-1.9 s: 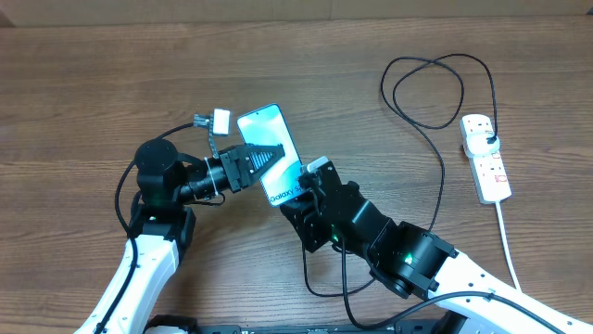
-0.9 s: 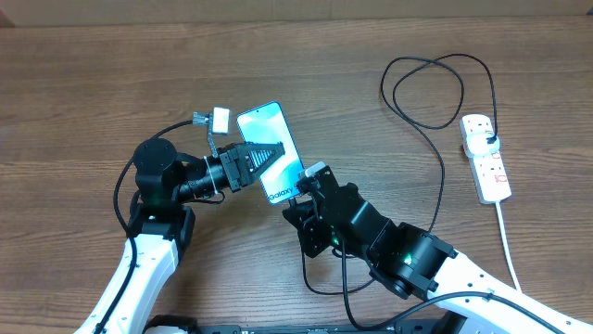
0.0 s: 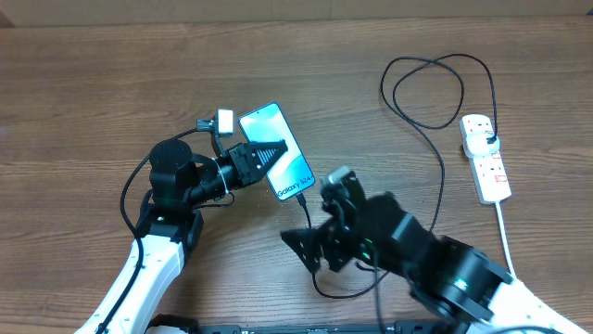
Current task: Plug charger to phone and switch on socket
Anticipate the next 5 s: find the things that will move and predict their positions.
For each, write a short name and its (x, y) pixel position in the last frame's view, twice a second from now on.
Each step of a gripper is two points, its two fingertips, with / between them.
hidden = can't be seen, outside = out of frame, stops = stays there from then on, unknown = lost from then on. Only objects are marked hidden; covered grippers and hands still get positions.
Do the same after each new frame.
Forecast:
blue-screen Galaxy smartphone: (277, 151) (281, 154) (271, 169) (265, 182) stops
black charger cable: (413, 148) (410, 149) (406, 153) stops
robot's left gripper: (284, 148)/(284, 148) (284, 150)/(284, 150) (272, 171)/(272, 171) (265, 180)/(266, 180) (266, 184)/(269, 183) (263, 182)/(272, 179) (254, 179)/(268, 174) (250, 179)/(264, 175) (243, 177)/(259, 173) (231, 174)/(252, 170) (219, 153)/(252, 151)
robot's right gripper: (286, 233)/(322, 206) (327, 253)/(365, 221) (329, 256)/(368, 225) (324, 254)/(364, 225) (316, 250)/(356, 222) (311, 247)/(351, 220) (311, 247)/(351, 220) (311, 247)/(351, 220) (309, 247)/(349, 220) (306, 244)/(347, 221) (322, 216)/(326, 215)

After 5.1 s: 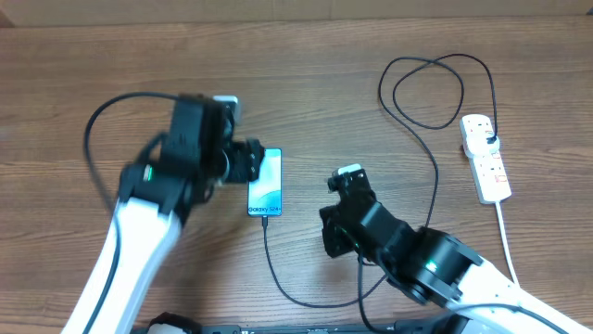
robot's left gripper: (225, 152)/(260, 153) (201, 204)/(243, 203) (190, 209)/(245, 204) (190, 210)/(244, 205) (189, 211)/(244, 206) (189, 211)/(244, 206) (189, 211)/(244, 206) (189, 211)/(244, 206) (189, 211)/(244, 206) (189, 211)/(244, 206) (185, 210)/(239, 204)
robot's right gripper: (328, 212)/(328, 212) (436, 200)/(436, 200) (516, 176)/(516, 176) (500, 162)/(500, 162) (501, 155)/(501, 155) (501, 157)/(501, 157) (502, 153)/(502, 153) (495, 158)/(495, 158) (489, 164)/(489, 164) (530, 147)/(530, 147) outside

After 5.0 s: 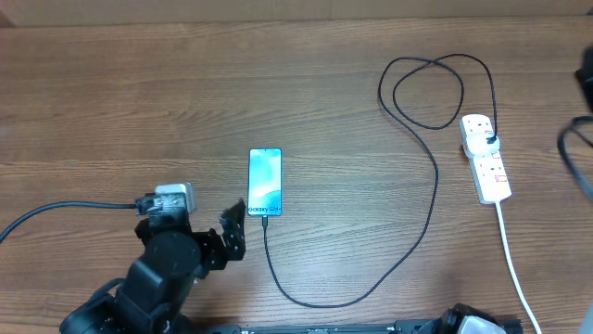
robot's left gripper: (185, 210)/(239, 204) (119, 218)/(168, 188) (66, 269)/(107, 229) (67, 292)/(107, 250) (81, 327)/(119, 285) stops
robot's right gripper: outside outside (519, 42)/(520, 42) (581, 151)/(582, 151) outside outside outside outside outside (534, 199)/(579, 191) (462, 173)/(496, 179)

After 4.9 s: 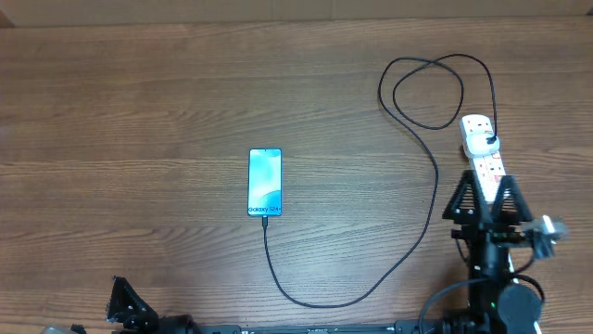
robot's left gripper: (81, 327)/(119, 285) (81, 327)/(119, 285) (81, 327)/(119, 285) (81, 327)/(119, 285) (81, 327)/(119, 285) (81, 327)/(119, 285) (85, 319)/(123, 277) (117, 240)/(150, 210) (136, 206)/(182, 192) (137, 201)/(186, 192) (141, 199)/(191, 193)
robot's right gripper: (468, 172)/(503, 177) (447, 180)/(480, 194) stops

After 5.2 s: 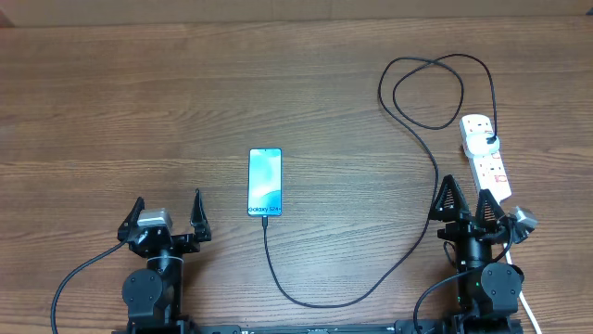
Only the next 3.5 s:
robot's right gripper: (449, 178)/(483, 191) (449, 178)/(483, 191) (449, 178)/(483, 191) (435, 184)/(484, 187) stops

